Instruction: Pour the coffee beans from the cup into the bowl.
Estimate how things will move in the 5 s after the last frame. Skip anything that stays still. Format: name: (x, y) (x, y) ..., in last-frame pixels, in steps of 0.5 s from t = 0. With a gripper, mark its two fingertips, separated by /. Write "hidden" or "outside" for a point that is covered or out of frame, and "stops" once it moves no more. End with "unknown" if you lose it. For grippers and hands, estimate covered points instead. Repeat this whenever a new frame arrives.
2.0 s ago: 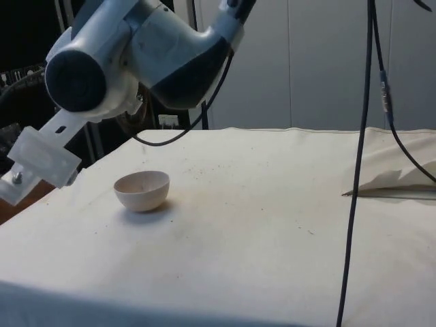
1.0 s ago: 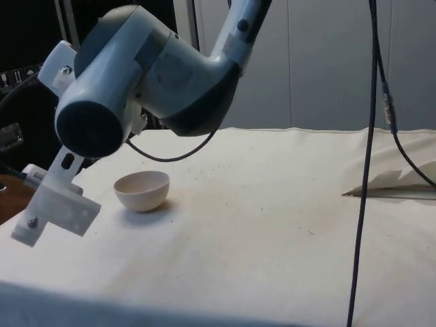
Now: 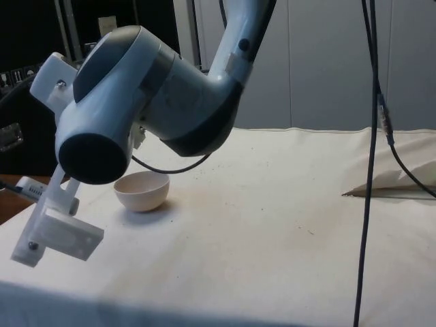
small brown cup: hidden hidden hidden hidden (140, 101) (145, 100) (154, 98) (163, 96) (172, 98) (181, 103) (187, 109)
black two-finger gripper: (134, 109)/(139, 106) (134, 109)/(139, 106) (134, 106)/(139, 103) (134, 102)/(139, 99) (136, 98)/(142, 94) (142, 95)/(148, 91) (151, 92)/(156, 89) (160, 91)/(165, 87) (168, 92)/(173, 89) (176, 97)/(182, 94) (183, 103)/(189, 100)

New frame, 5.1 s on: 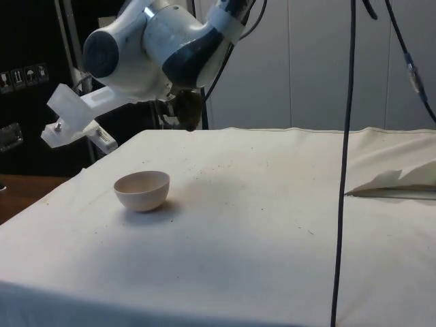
small brown cup: (189, 110) (198, 117) (205, 123) (206, 130) (205, 135) (204, 138) (202, 141) (205, 143) (210, 144) (213, 146) (213, 148)
black two-finger gripper: (185, 104)/(190, 101) (194, 110)/(199, 107) (201, 116)/(206, 112) (202, 122)/(208, 118) (201, 127)/(206, 123) (200, 130)/(206, 127) (200, 134)/(205, 130) (202, 136)/(208, 132) (208, 138)/(214, 135) (211, 141)/(217, 137) (212, 143)/(218, 139)

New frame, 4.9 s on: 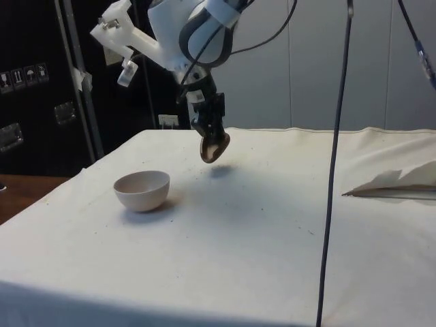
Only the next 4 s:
small brown cup: (214, 147) (211, 149) (208, 151) (210, 155) (210, 157) (209, 160) stops
black two-finger gripper: (213, 142)/(218, 139) (211, 144)/(216, 141) (210, 146)/(215, 143) (213, 149)/(217, 146) (212, 151)/(218, 147) (209, 152)/(221, 146) (203, 145)/(221, 137) (196, 131)/(217, 123) (193, 122)/(214, 114)

